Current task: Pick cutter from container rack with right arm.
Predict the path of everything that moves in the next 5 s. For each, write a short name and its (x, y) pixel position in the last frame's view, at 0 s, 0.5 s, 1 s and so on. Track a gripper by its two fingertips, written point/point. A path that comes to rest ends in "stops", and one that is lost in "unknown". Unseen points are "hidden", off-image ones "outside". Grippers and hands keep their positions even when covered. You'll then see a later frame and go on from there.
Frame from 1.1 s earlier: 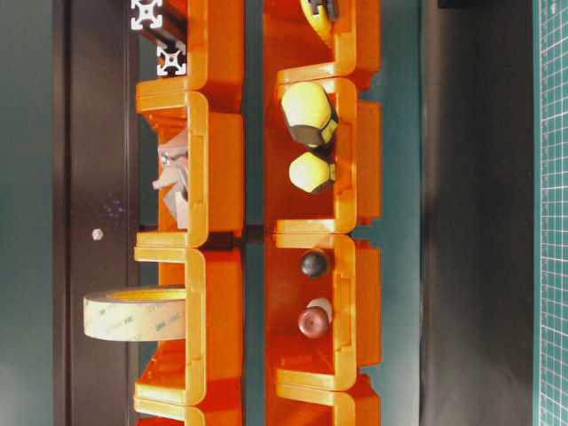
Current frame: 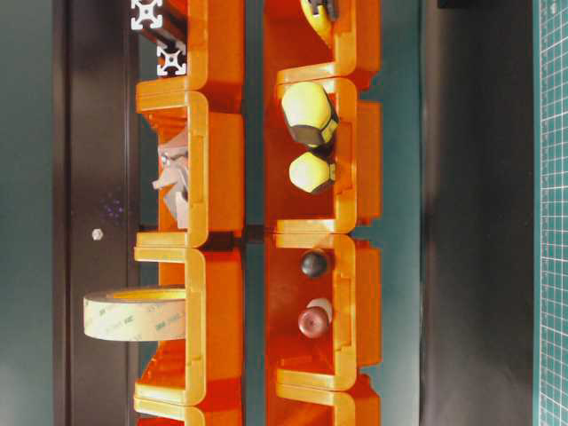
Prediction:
yellow utility cutter: (319, 12) (319, 12) (319, 12) (319, 12) (319, 12) (319, 12) (320, 16) (312, 18) (269, 7) (150, 24) (131, 119)
black robot gripper: outside outside outside outside outside (286, 6)/(351, 4) (296, 10)/(347, 9) (292, 9)/(324, 11) (273, 0)/(300, 5) (4, 28)/(21, 27) (27, 101)/(52, 109)

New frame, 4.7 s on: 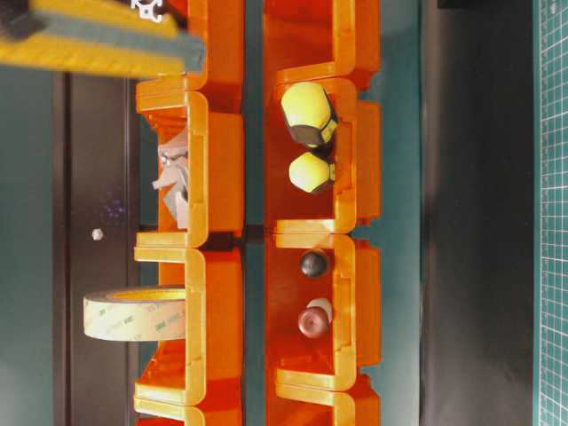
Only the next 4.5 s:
yellow utility cutter: (92, 39) (155, 169) (290, 204) (426, 237) (534, 264) hidden (564, 217) hidden hidden hidden
black robot gripper: (4, 28)/(21, 27) (42, 146)/(70, 160) (205, 193)/(246, 202) (370, 239)/(423, 244) (510, 274)/(565, 273) (551, 262)/(566, 256) (566, 263)/(566, 246) (555, 246)/(566, 222) (519, 209)/(557, 180) (414, 159)/(499, 122)

